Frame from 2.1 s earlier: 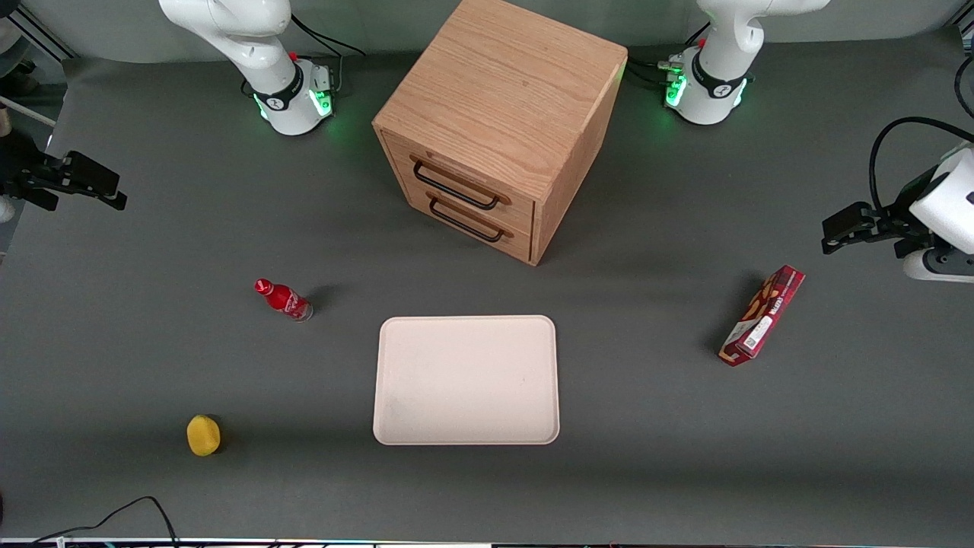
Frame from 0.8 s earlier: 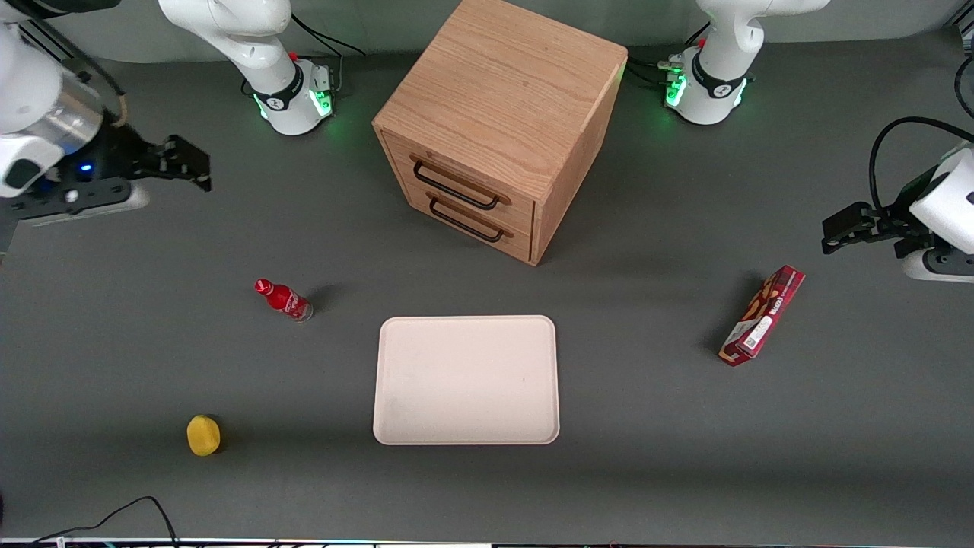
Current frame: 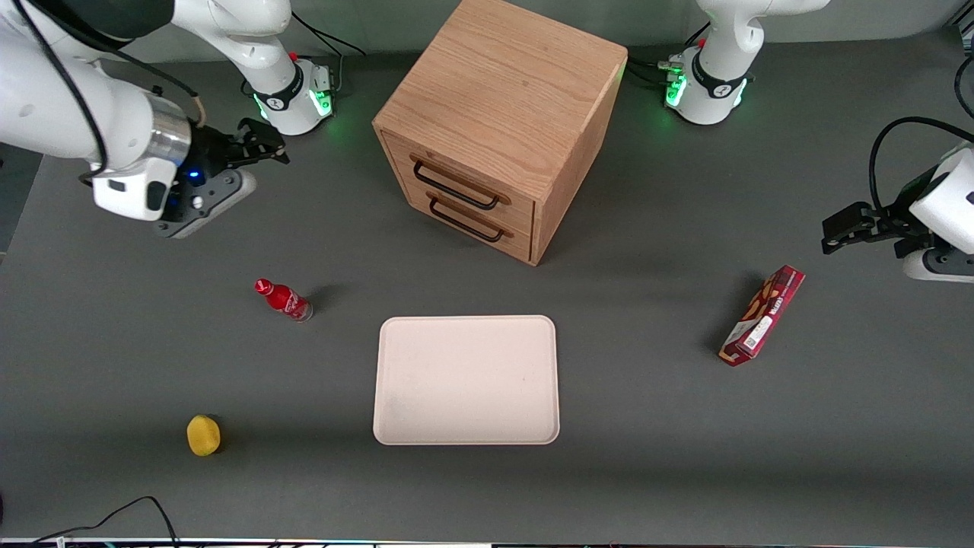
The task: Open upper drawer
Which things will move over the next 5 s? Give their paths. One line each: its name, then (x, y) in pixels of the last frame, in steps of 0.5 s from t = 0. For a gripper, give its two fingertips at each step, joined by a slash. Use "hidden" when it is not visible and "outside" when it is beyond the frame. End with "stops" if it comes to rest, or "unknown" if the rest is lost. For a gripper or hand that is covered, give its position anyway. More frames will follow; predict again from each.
gripper: (239, 190)/(285, 159) (335, 193)/(373, 153) (367, 211)/(399, 168) (403, 225)/(431, 184) (425, 224)/(452, 183) (436, 224)/(461, 183) (438, 228)/(462, 187) stops

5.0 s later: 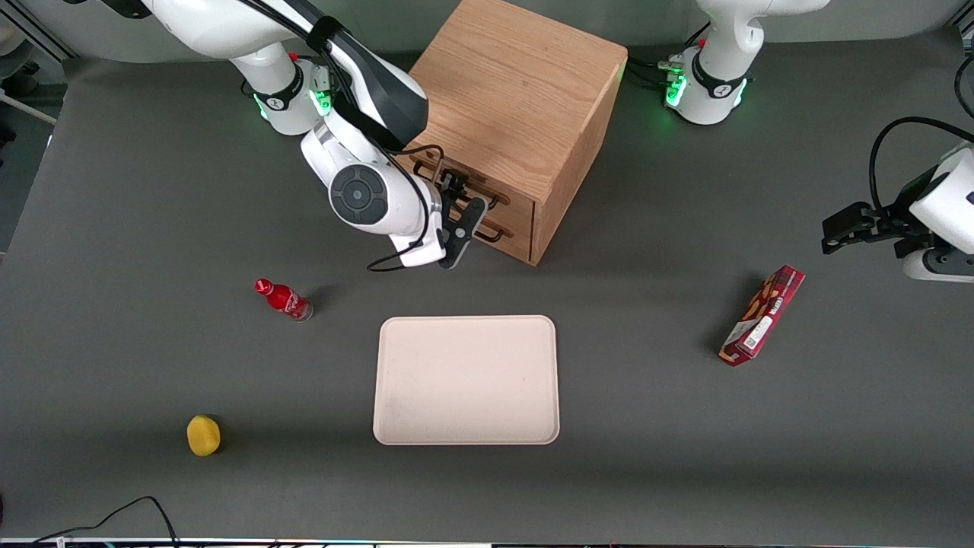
upper wooden drawer with black handle: (490, 129) (485, 137) (481, 145) (476, 154) (470, 164) (465, 174) (459, 185) (453, 195) (447, 204) (442, 212) (437, 221)
gripper: (439, 234)/(461, 194) (437, 236)/(460, 196) (427, 249)/(451, 210) (415, 261)/(440, 221) (407, 269)/(433, 229) (401, 281)/(427, 241) (394, 291)/(419, 251) (385, 301)/(410, 260) (374, 311)/(399, 270) (369, 316)/(393, 275) (364, 321)/(388, 280)

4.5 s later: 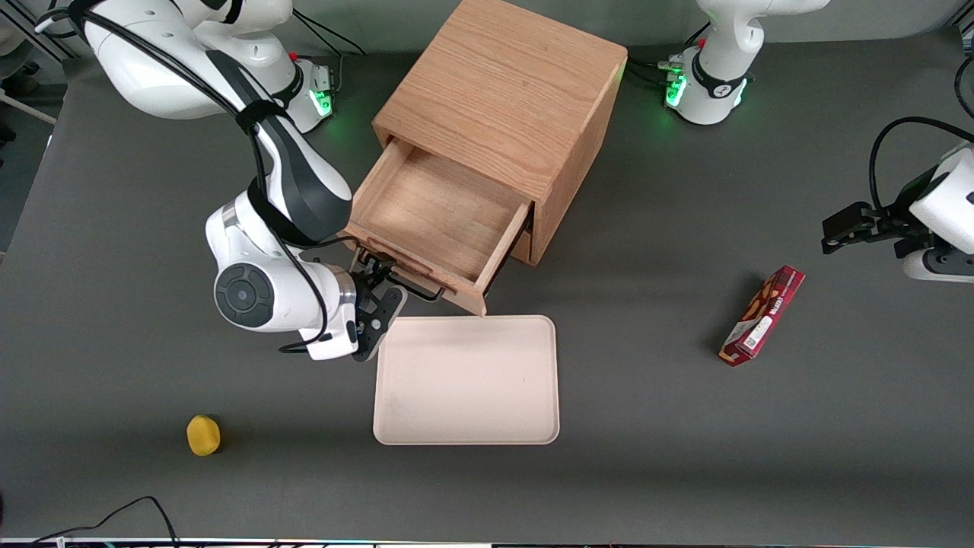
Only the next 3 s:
gripper: (368, 316)/(392, 275) (363, 322)/(387, 280) (355, 329)/(379, 288) (360, 328)/(383, 286) (367, 315)/(391, 272) (335, 300)/(361, 253) (202, 276)/(242, 231)

